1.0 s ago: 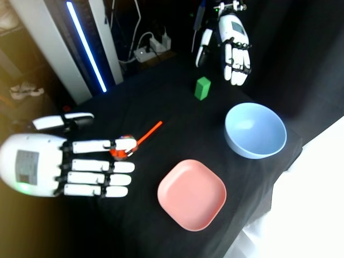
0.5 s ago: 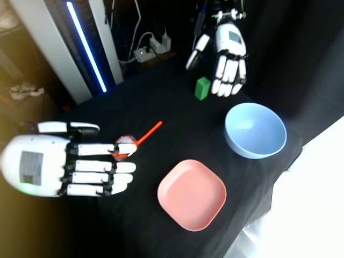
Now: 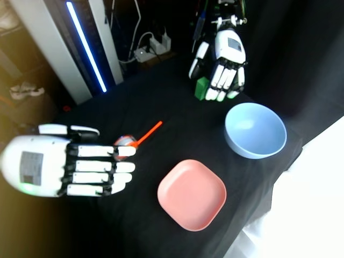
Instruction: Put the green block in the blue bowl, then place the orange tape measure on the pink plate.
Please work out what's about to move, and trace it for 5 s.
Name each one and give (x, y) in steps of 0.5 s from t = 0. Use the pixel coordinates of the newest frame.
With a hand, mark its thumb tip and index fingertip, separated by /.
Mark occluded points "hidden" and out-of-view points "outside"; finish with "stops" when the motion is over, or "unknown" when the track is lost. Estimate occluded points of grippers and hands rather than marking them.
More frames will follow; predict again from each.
green block: (202, 88) (200, 88) (213, 84) (250, 99) (253, 130) (252, 136) stops
orange tape measure: (125, 147) (125, 147) (125, 147) (125, 147) (125, 147) (125, 147) (125, 147) (123, 147) (118, 149) (119, 151) (146, 154)
left robot hand: (99, 134)/(135, 151) (101, 132)/(137, 150) (101, 131)/(137, 150) (104, 135)/(139, 151) (106, 135)/(141, 153) (105, 127)/(144, 148) (106, 122)/(146, 140) (107, 128)/(143, 140) (108, 133)/(135, 142) (114, 138)/(134, 143) (139, 139)/(163, 141)
right robot hand: (190, 77)/(207, 99) (195, 82)/(203, 96) (208, 76)/(218, 92) (245, 92)/(258, 108) (244, 114)/(265, 134) (219, 93)/(249, 114) (199, 65)/(229, 82) (185, 60)/(216, 80) (184, 61)/(216, 81) stops

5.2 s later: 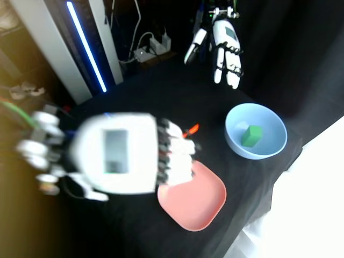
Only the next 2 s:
orange tape measure: (154, 154) (173, 180) (199, 201) (202, 203) (202, 203)
left robot hand: (146, 140)/(172, 141) (171, 166)/(193, 170) (176, 127)/(246, 143) (122, 93)/(151, 126) (80, 70)/(73, 116)
right robot hand: (185, 63)/(217, 82) (185, 63)/(217, 84) (185, 62)/(218, 82) (191, 46)/(231, 52) (195, 34)/(241, 28)

